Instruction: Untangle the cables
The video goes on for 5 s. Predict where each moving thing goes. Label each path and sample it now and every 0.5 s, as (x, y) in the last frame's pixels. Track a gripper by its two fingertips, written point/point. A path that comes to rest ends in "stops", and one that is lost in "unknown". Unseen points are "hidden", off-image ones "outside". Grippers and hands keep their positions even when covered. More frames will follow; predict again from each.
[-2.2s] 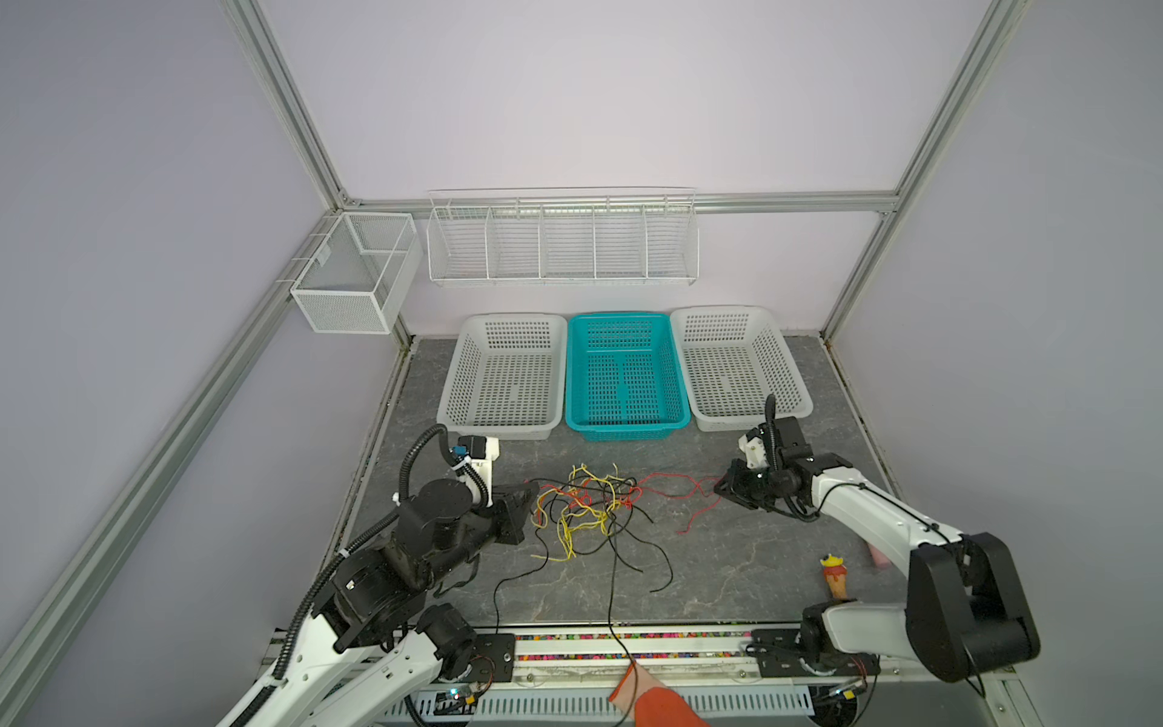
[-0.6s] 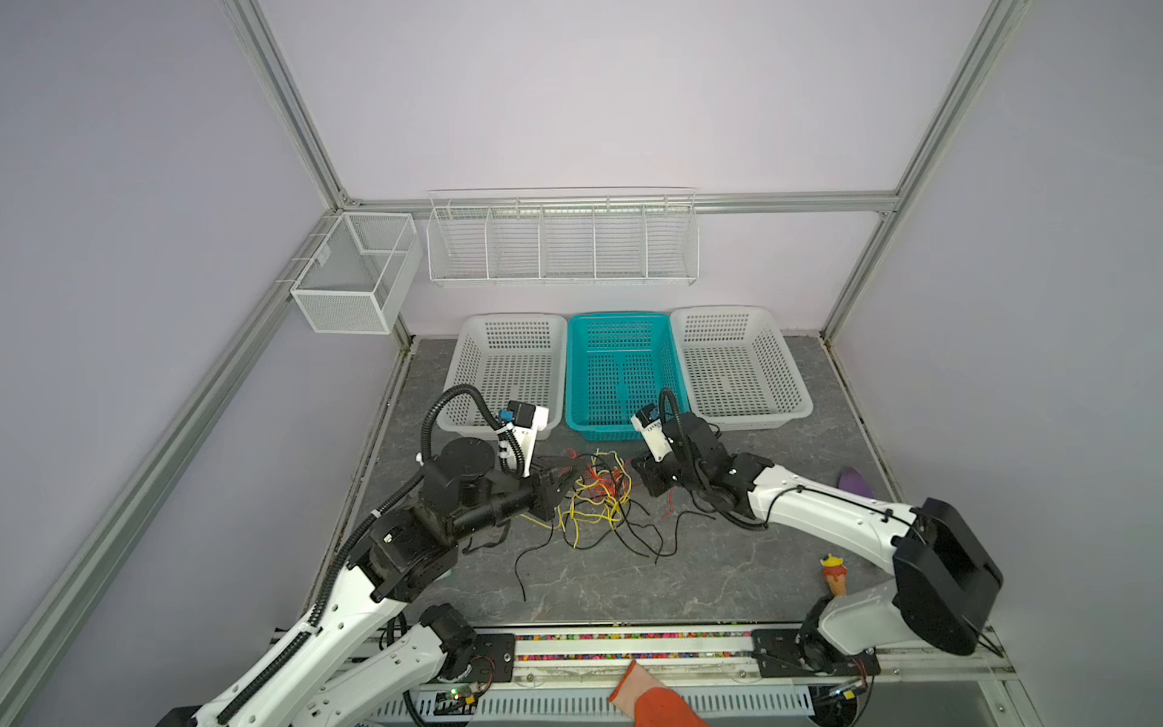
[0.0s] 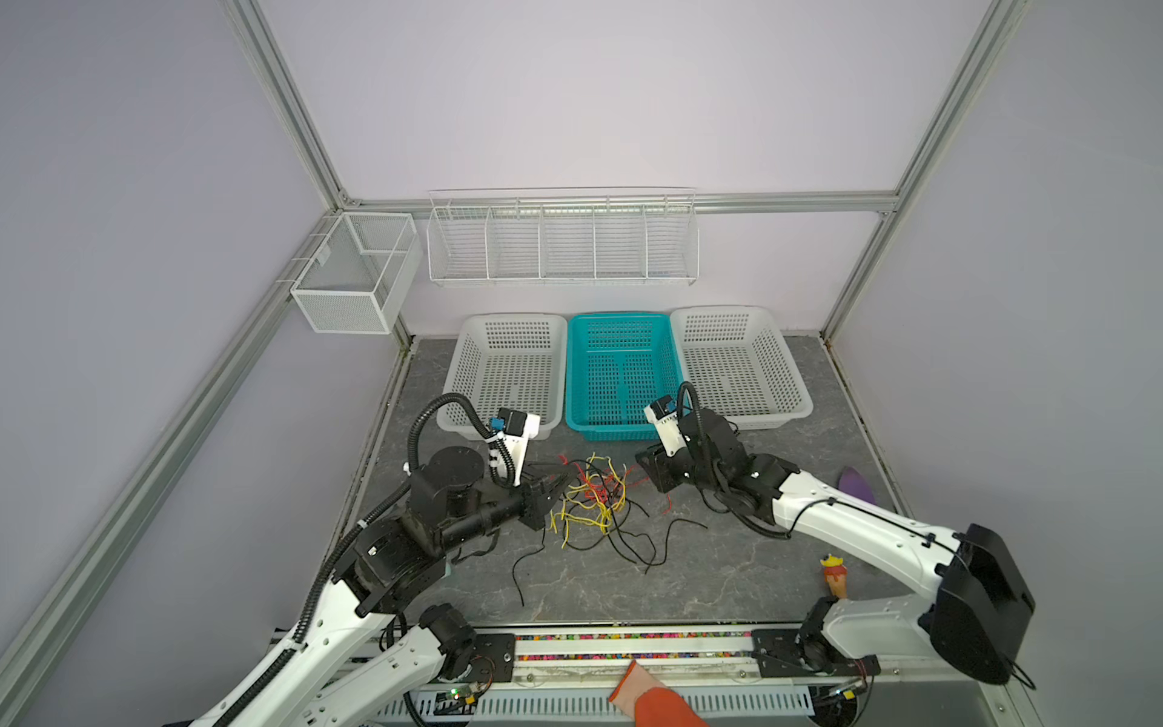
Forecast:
black cable: (574, 522) (574, 523) (574, 523) (584, 522) (596, 519) (619, 496) (640, 503) (646, 511) (640, 517) (634, 523) (633, 525)
black cable: (642, 527) (643, 533) (645, 533) (653, 534) (650, 533) (647, 524) (673, 546) (693, 553) (686, 550) (673, 553) (671, 555)
yellow cable: (591, 503) (594, 507) (597, 509) (605, 498) (616, 488) (632, 478) (663, 509) (676, 526) (661, 523) (649, 527) (649, 532)
short red cable: (614, 485) (609, 491) (609, 492) (615, 489) (623, 486) (642, 482) (668, 504) (674, 514) (665, 507) stops
long red cable: (594, 483) (594, 489) (597, 489) (606, 480) (620, 465) (650, 452) (682, 454) (679, 440) (654, 426) (641, 425) (639, 424)
left gripper: (569, 476)/(569, 487) (571, 482)/(571, 491) (574, 485)/(574, 492) (565, 485)/(566, 491) (552, 479)/(553, 485) (548, 472)/(548, 477) (565, 468)/(565, 476) (599, 464)/(599, 473) (628, 461)/(632, 477) (640, 460)/(645, 481) (643, 466)/(647, 480)
right gripper: (634, 454)/(642, 469) (620, 467)/(625, 478) (621, 461)/(625, 469) (645, 452)/(648, 459) (679, 448)/(681, 454) (720, 442)/(721, 447) (719, 443)/(721, 448) (686, 440)/(688, 445) (657, 436)/(659, 442) (643, 439)/(645, 445) (638, 440)/(640, 445)

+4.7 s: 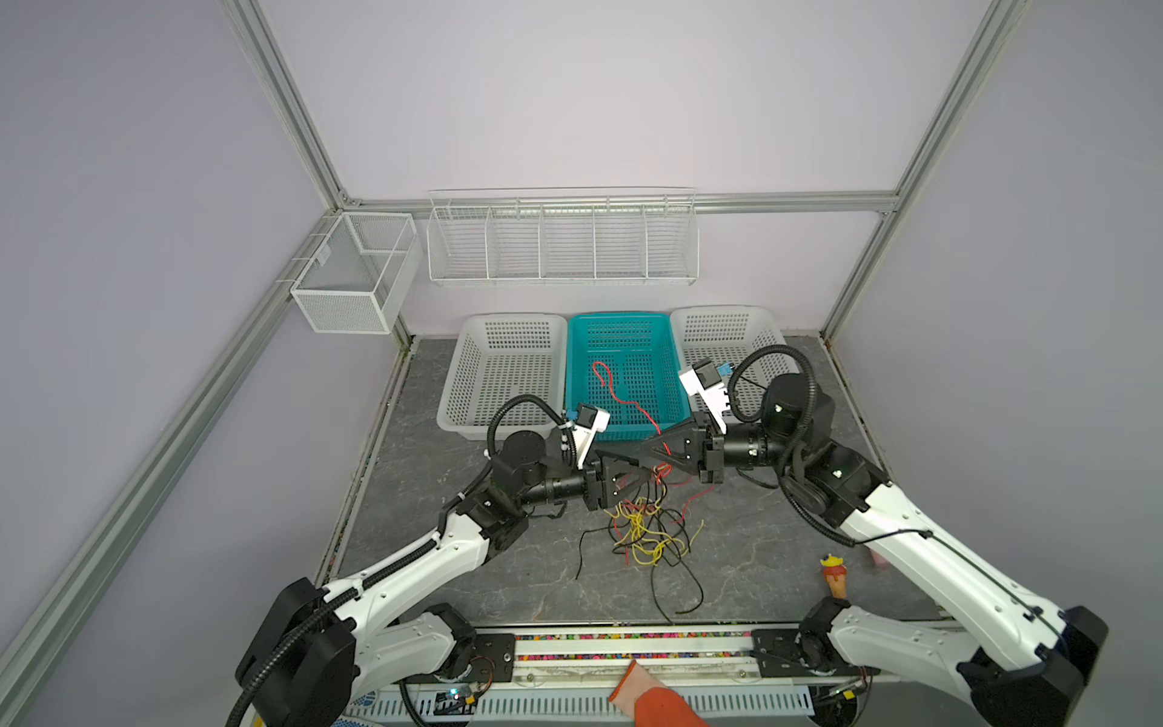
black cable: (632, 523) (634, 526) (638, 519) (619, 494) (573, 461) (538, 437) (529, 432) (527, 434) (525, 438) (525, 437) (529, 426)
black cable: (671, 554) (672, 556) (651, 557) (635, 540) (628, 536) (613, 542) (590, 543) stops
yellow cable: (649, 531) (649, 532) (644, 525) (633, 510) (617, 512) (589, 520) (556, 517) (547, 518) stops
short red cable: (658, 505) (655, 507) (648, 512) (634, 514) (633, 511) (629, 511) (600, 512) (587, 514) stops
long red cable: (640, 425) (638, 424) (651, 436) (652, 454) (642, 468) (624, 481) (587, 494) (570, 502) stops
left gripper: (642, 460)/(647, 480) (644, 469)/(647, 480) (614, 465)/(615, 471) (558, 418)/(561, 424) (518, 374)/(521, 380) (504, 346)/(508, 352) (515, 334)/(519, 340) (514, 337)/(518, 342) (514, 341)/(519, 346) (513, 341)/(519, 346) (507, 334)/(512, 339)
right gripper: (640, 442)/(642, 447) (637, 439)/(639, 444) (660, 443)/(662, 450) (670, 456)/(673, 463) (672, 465)/(675, 474) (660, 470)/(665, 480) (607, 495)/(615, 506) (566, 506)/(575, 521) (551, 496)/(559, 511) stops

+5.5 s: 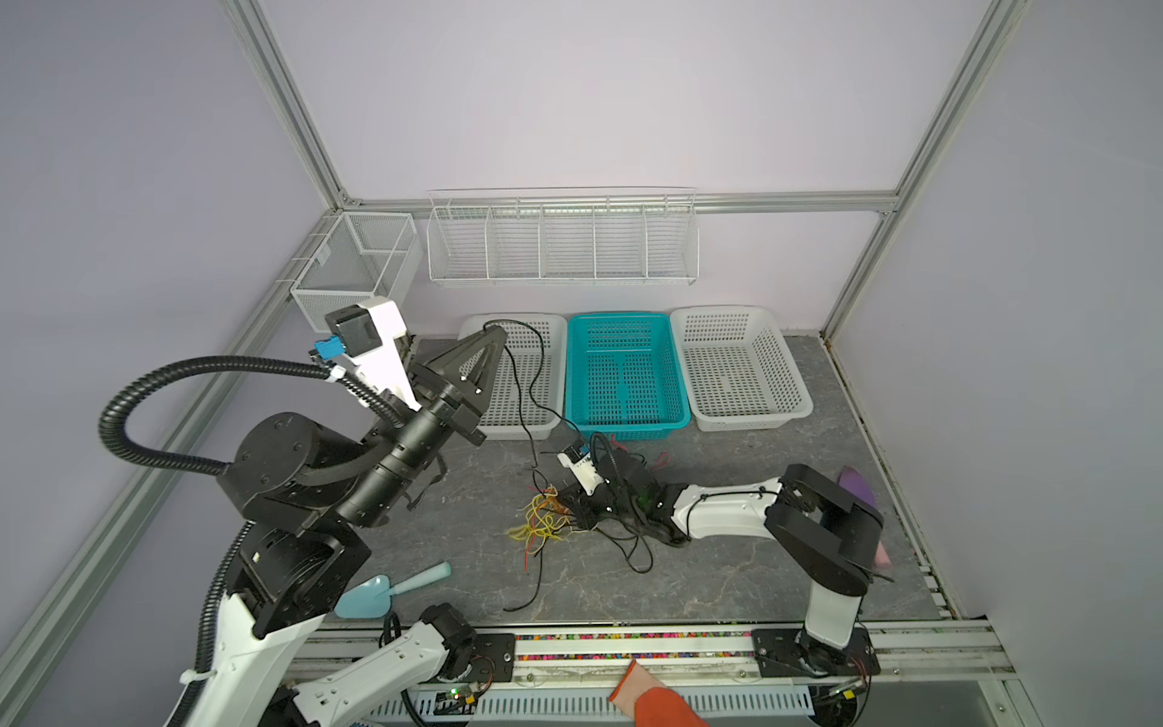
black cable: (532, 414) (507, 380) (476, 313) (481, 317) (487, 320) (491, 327) (492, 320) (490, 329) (498, 358) (510, 370) (523, 378)
black cable: (585, 543) (607, 533) (609, 520) (611, 524) (613, 529) (614, 533) (614, 534) (615, 534) (619, 534) stops
yellow cable: (543, 520) (578, 494) (583, 480) (584, 484) (585, 488) (585, 491) (584, 494) (584, 496) (585, 498) stops
short red cable: (585, 507) (611, 502) (614, 491) (615, 494) (617, 497) (618, 500) (618, 502) (618, 504) (621, 505) (626, 504) (632, 503)
left gripper: (500, 327)/(505, 333) (453, 285)/(460, 291) (402, 198)/(413, 205) (446, 208)/(455, 213) (490, 218)/(498, 221) (523, 224)/(531, 225) (512, 221)/(519, 223) (509, 248)/(516, 250) (516, 317)/(522, 320) (526, 341)/(531, 350) (536, 354)/(541, 369)
right gripper: (558, 494)/(565, 505) (594, 489)/(600, 502) (605, 480)/(609, 494) (604, 480)/(609, 496) (604, 481)/(610, 497) (603, 482)/(611, 498) (600, 484)/(607, 499) (597, 485)/(605, 499) (595, 482)/(602, 497) (598, 478)/(605, 491) (602, 473)/(608, 485)

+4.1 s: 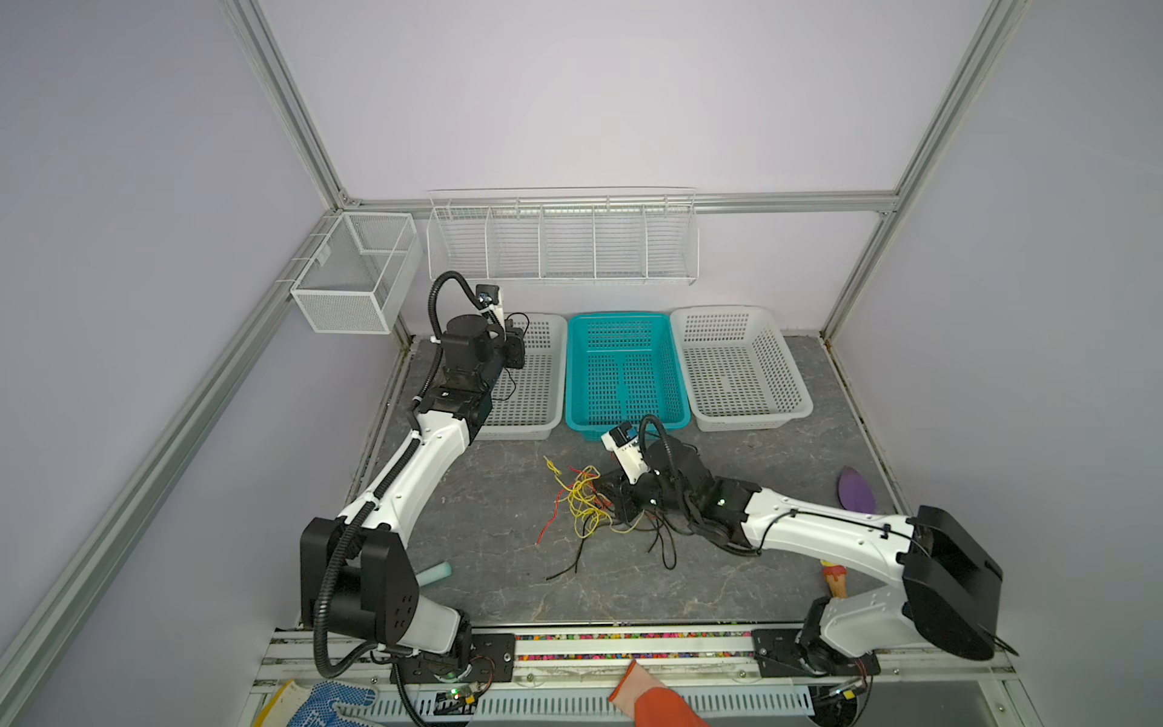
black cable: (500, 363) (513, 372) (525, 380) stops
black cable: (620, 534) (623, 533) (627, 531) (632, 529) (631, 529) (630, 529) (629, 531) (629, 533) (636, 534) (642, 525) (634, 520)
yellow cable: (585, 498) (590, 496) (594, 495) (605, 487) (609, 485) (610, 486) (608, 490) (607, 493) (608, 494) (611, 489) (618, 467)
short red cable: (622, 505) (628, 504) (634, 502) (643, 500) (648, 499) (649, 498) (646, 498) (643, 498) (647, 497) (654, 489) (667, 469)
long red cable: (578, 509) (582, 504) (585, 500) (596, 494) (598, 495) (599, 497) (600, 500) (602, 503) (600, 494) (603, 476) (636, 478)
left gripper: (518, 331)/(523, 334) (528, 344)/(533, 353) (538, 357)/(543, 372) (547, 420)/(553, 436) (554, 445)/(559, 459) (559, 454)/(562, 465) (561, 454)/(564, 465) (563, 454)/(565, 465) (561, 456)/(563, 465) (558, 453)/(560, 460) (547, 443)/(551, 449)
right gripper: (594, 482)/(602, 496) (599, 477)/(605, 490) (603, 473)/(609, 484) (615, 466)/(620, 476) (618, 466)/(622, 474) (617, 468)/(620, 476) (614, 471)/(617, 479) (611, 474)/(614, 482) (613, 471)/(616, 478) (622, 454)/(623, 462) (661, 445)/(663, 453)

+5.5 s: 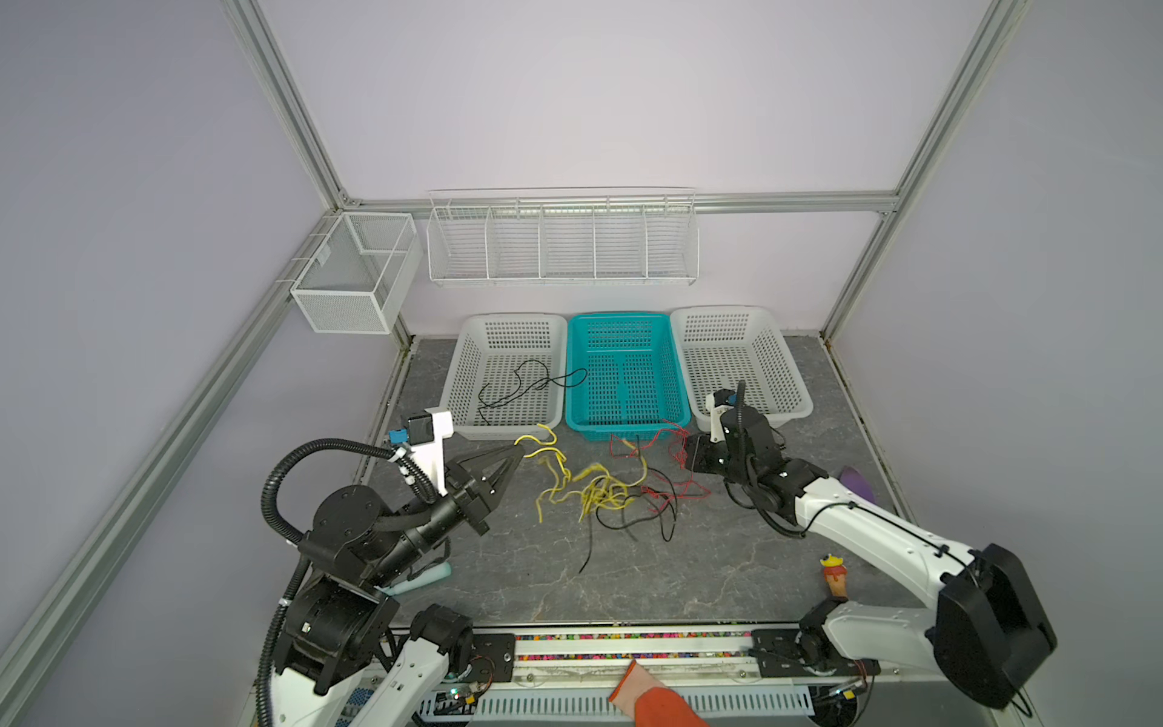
black cable: (631, 507) (544, 537) (540, 541) (541, 540) (541, 540) (541, 540) (541, 540) (541, 540) (540, 542) (541, 540) (544, 532)
yellow cable: (581, 478) (527, 495) (526, 506) stops
short red cable: (676, 451) (679, 442) (657, 420) (632, 407) (631, 403) stops
long red cable: (651, 478) (613, 509) (600, 516) (602, 516) (602, 516) (602, 516) (602, 516) (598, 516) (581, 514) (587, 511) (617, 494)
right gripper: (685, 442)/(687, 449) (691, 439)/(693, 445) (670, 409)/(672, 415) (636, 382)/(640, 389) (634, 403)/(640, 416) (606, 472)/(614, 483) (596, 483)/(605, 494) (597, 486)/(605, 496) (599, 487)/(604, 494) (603, 480)/(606, 485) (635, 443)/(639, 449)

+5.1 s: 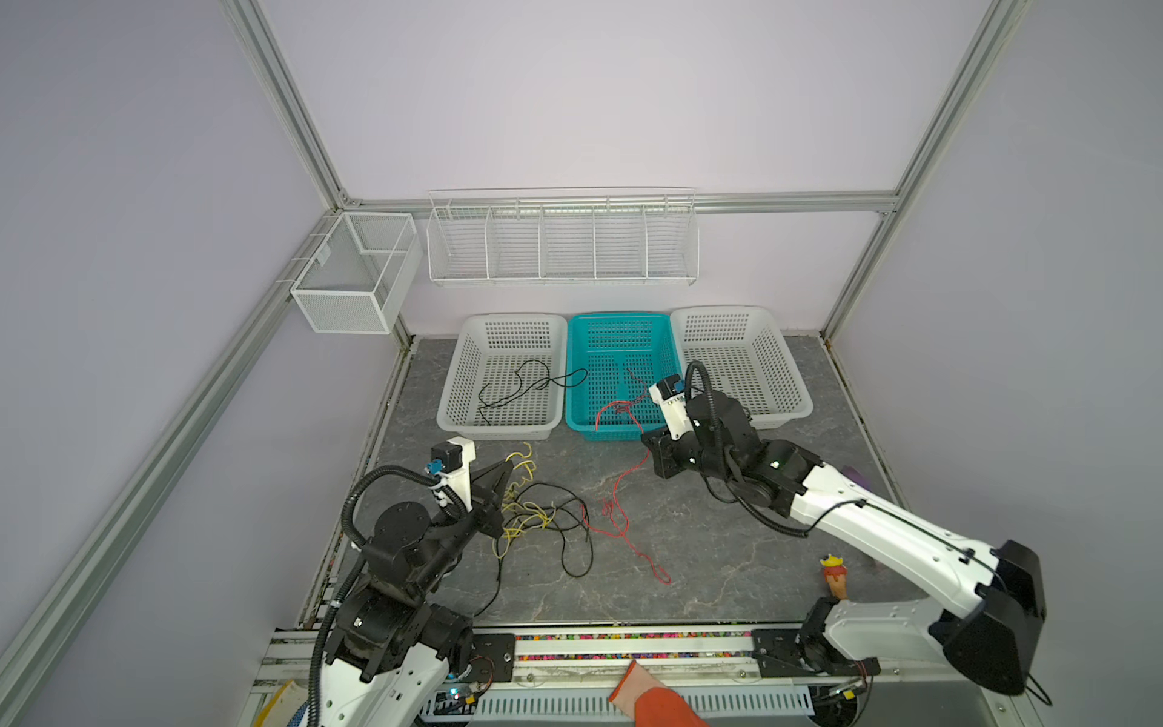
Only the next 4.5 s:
black cable: (545, 531) (565, 516) stops
yellow cable: (525, 505) (540, 487) (541, 487) (540, 487) (538, 487) (540, 487) (542, 486) (559, 498) (579, 524) (588, 536)
long red cable: (623, 491) (660, 473) (629, 491) (607, 480) (592, 470) (596, 437) (632, 437) (652, 429) stops
left gripper: (511, 460)/(514, 465) (514, 460)/(516, 465) (518, 462)/(521, 467) (521, 462)/(525, 468) (524, 463)/(527, 469) (526, 464)/(529, 469) (531, 466)/(534, 472) (553, 469)/(554, 476) (582, 470)/(584, 482) (604, 469)/(617, 483)
right gripper: (642, 436)/(645, 442) (692, 413)/(694, 418) (649, 423)/(651, 429) (625, 418)/(627, 423) (609, 414)/(611, 419) (635, 395)/(637, 400) (672, 387)/(674, 392) (694, 380)/(695, 385) (701, 378)/(701, 384) (703, 373)/(702, 380)

